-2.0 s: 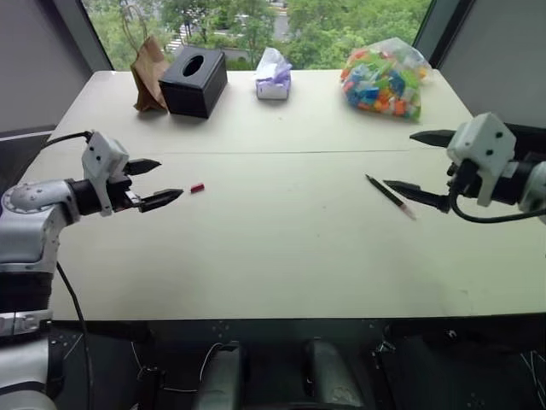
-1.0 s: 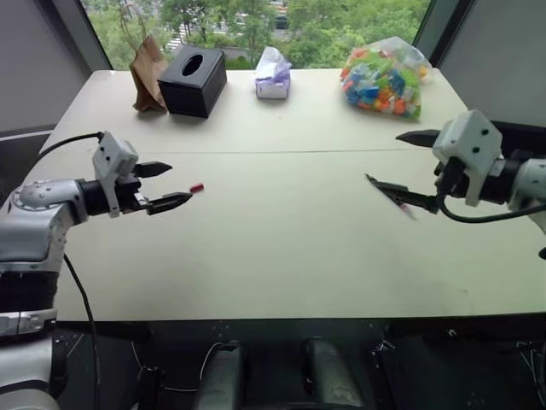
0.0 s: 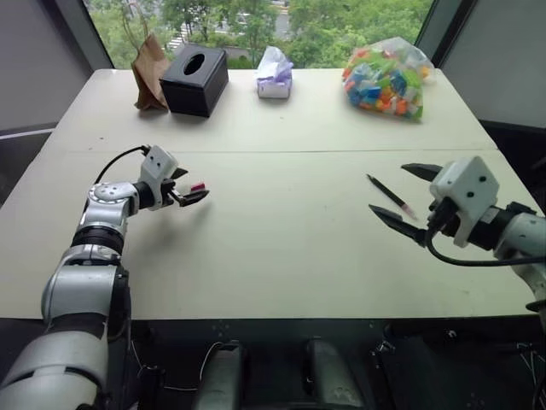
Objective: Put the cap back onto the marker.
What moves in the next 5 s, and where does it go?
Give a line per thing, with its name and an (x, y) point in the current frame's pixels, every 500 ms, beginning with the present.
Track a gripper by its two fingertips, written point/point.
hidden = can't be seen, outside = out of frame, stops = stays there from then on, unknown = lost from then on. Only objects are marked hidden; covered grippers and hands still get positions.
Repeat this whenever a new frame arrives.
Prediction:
red marker cap: (198, 187) (198, 187) (201, 189) (217, 199) (233, 210) (240, 212) (240, 208) (235, 207) (235, 207) (240, 203) (262, 195)
black marker: (392, 197) (392, 197) (392, 197) (392, 197) (392, 197) (392, 197) (392, 197) (391, 197) (389, 197) (382, 196) (350, 191)
left gripper: (189, 172)/(210, 190) (191, 178)/(212, 197) (196, 183)/(215, 199) (214, 195)/(227, 206) (233, 207)/(238, 214) (239, 208)/(242, 215) (239, 205)/(241, 212) (235, 204)/(238, 211) (235, 204)/(237, 211) (240, 200)/(242, 206) (261, 191)/(264, 199)
right gripper: (400, 167)/(369, 204) (403, 166)/(370, 205) (406, 163)/(373, 203) (398, 164)/(367, 203) (391, 164)/(362, 203) (394, 167)/(362, 196) (405, 166)/(372, 183) (396, 177)/(373, 188) (388, 186)/(377, 193) (378, 190)/(374, 195) (346, 186)/(344, 193)

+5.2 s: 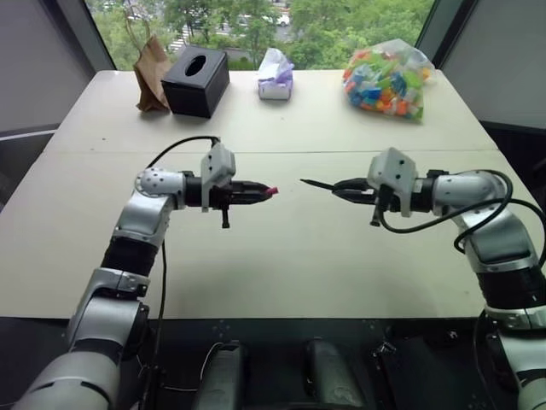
red marker cap: (270, 191) (273, 190) (274, 190) (276, 190) (279, 199) (278, 215) (278, 221) (278, 222) (277, 222) (282, 221) (327, 200)
black marker: (337, 189) (330, 192) (324, 194) (321, 194) (318, 204) (314, 220) (312, 225) (311, 225) (310, 224) (314, 224) (354, 209)
left gripper: (270, 188)/(272, 196) (272, 186)/(275, 194) (273, 186)/(276, 195) (275, 186)/(278, 194) (278, 195)/(280, 203) (279, 211)/(279, 220) (280, 216)/(279, 225) (280, 218)/(280, 226) (279, 218)/(279, 227) (271, 212)/(272, 232) (260, 200)/(267, 237)
right gripper: (334, 184)/(332, 192) (328, 188)/(326, 195) (322, 190)/(321, 198) (320, 190)/(318, 199) (316, 199)/(314, 208) (313, 215)/(311, 223) (311, 220)/(310, 228) (310, 221)/(309, 229) (309, 220)/(307, 228) (312, 220)/(311, 227) (353, 205)/(351, 211)

